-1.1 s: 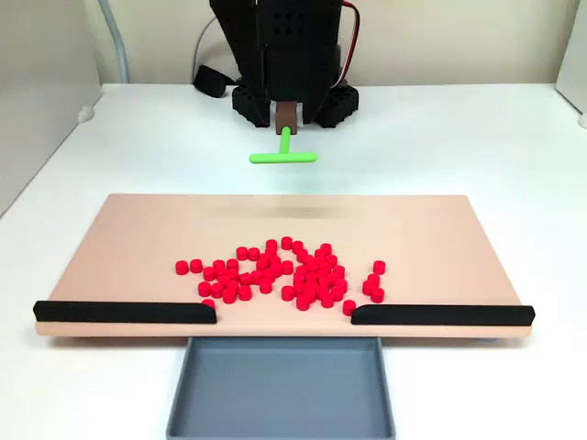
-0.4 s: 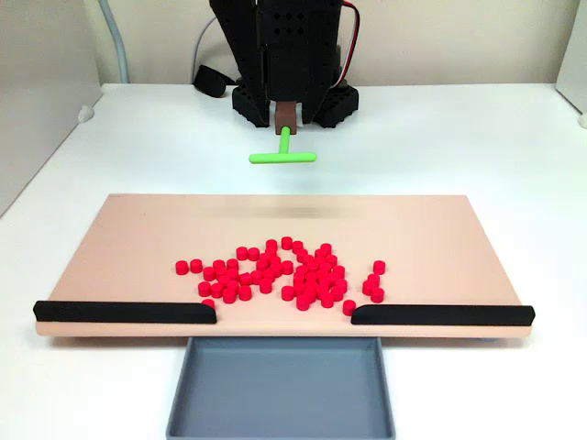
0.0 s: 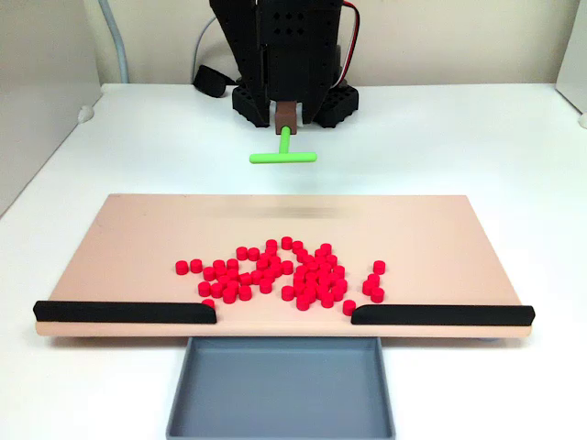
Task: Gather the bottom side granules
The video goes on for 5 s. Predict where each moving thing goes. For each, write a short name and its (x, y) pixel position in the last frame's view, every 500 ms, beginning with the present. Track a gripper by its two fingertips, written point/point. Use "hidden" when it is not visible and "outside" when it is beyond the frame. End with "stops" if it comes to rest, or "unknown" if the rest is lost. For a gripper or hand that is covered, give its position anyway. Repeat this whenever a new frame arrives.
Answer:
green T-shaped pusher with brown handle: (284, 136) (285, 137) (288, 143) (289, 152) (289, 189) (289, 211) (289, 215) (290, 225) (290, 235) (288, 237) (286, 186)
gripper: (277, 120)/(290, 120) (277, 121)/(290, 121) (279, 127)/(293, 127) (280, 132)/(293, 132) (281, 178)/(293, 179) (281, 200)/(294, 200) (279, 210)/(292, 210) (280, 222)/(294, 223) (280, 234)/(294, 235) (283, 232)/(298, 233) (282, 178)/(297, 179)

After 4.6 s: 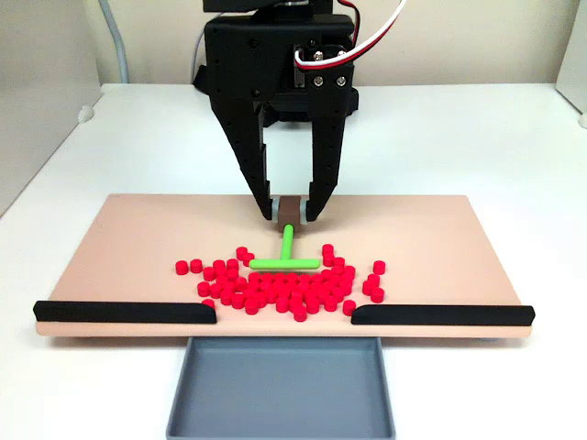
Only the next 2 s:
green T-shaped pusher with brown handle: (288, 236) (286, 168) (285, 132) stops
gripper: (283, 225)/(298, 226) (282, 154)/(296, 154) (275, 120)/(289, 121) (276, 115)/(289, 115) (273, 115)/(285, 115)

